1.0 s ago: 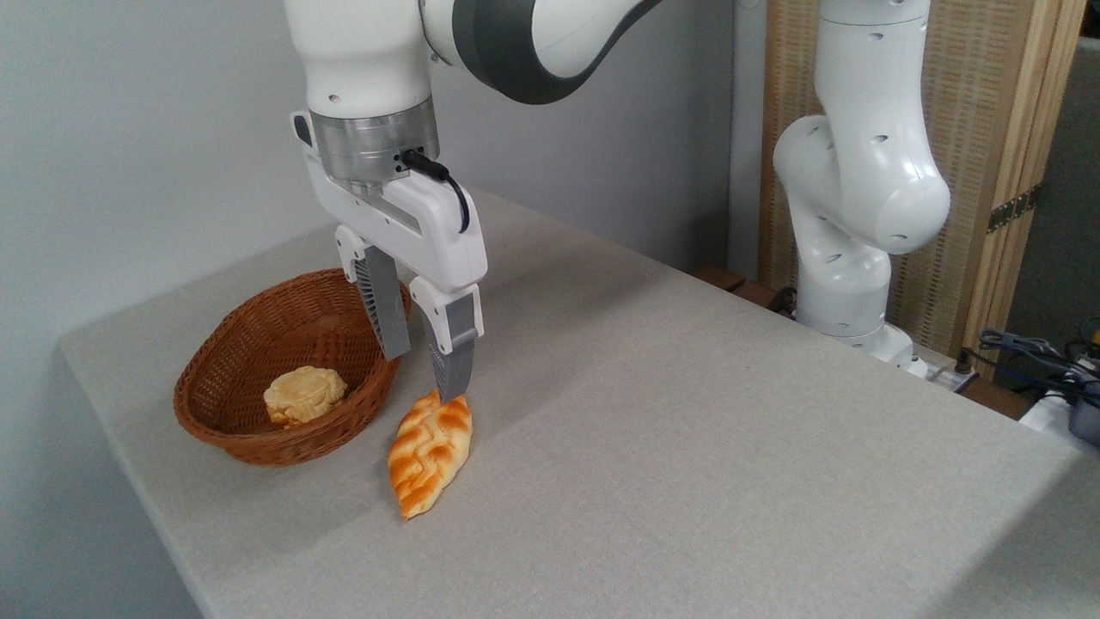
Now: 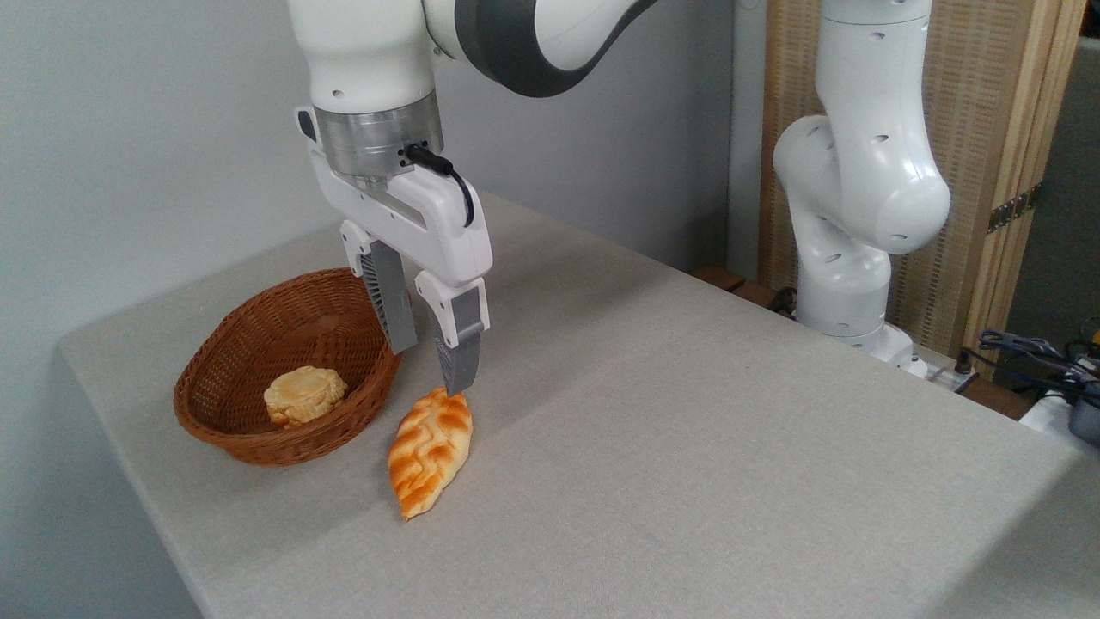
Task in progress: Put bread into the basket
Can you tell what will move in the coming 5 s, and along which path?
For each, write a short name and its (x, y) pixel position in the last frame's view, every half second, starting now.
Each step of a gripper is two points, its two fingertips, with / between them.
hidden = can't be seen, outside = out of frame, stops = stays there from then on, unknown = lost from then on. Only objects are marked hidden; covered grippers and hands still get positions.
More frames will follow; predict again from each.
gripper: (404, 347)/(459, 390) (404, 346)/(459, 389) (404, 345)/(460, 388) (407, 344)/(463, 386) (407, 344)/(464, 385) (407, 344)/(464, 385) (407, 344)/(464, 385) (407, 344)/(464, 385) (406, 359)/(461, 401) (404, 385)/(455, 426) (403, 403)/(449, 441)

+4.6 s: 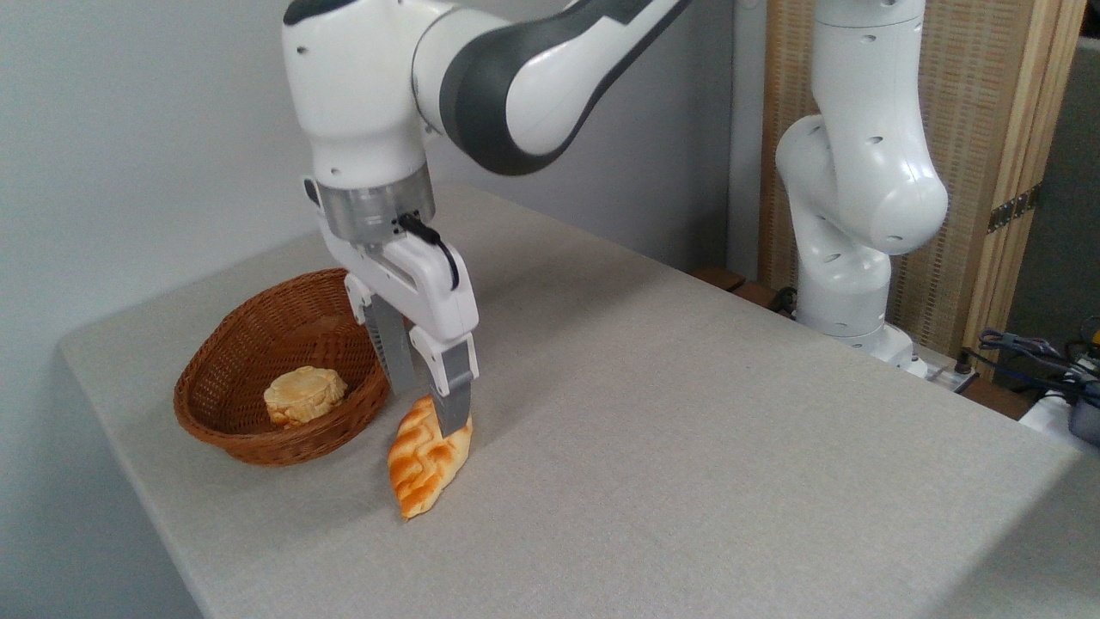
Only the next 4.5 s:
oval braided bread: (430, 451) (426, 447) (422, 444) (421, 441) (414, 427) (367, 380) (319, 337) (319, 345) (318, 353) (318, 358)
gripper: (404, 390)/(454, 432) (403, 406)/(448, 444) (401, 422)/(441, 456) (402, 433)/(437, 463) (396, 415)/(426, 441) (348, 365)/(380, 392) (308, 324)/(346, 355) (329, 344)/(376, 380) (350, 363)/(406, 405) (363, 375)/(424, 420)

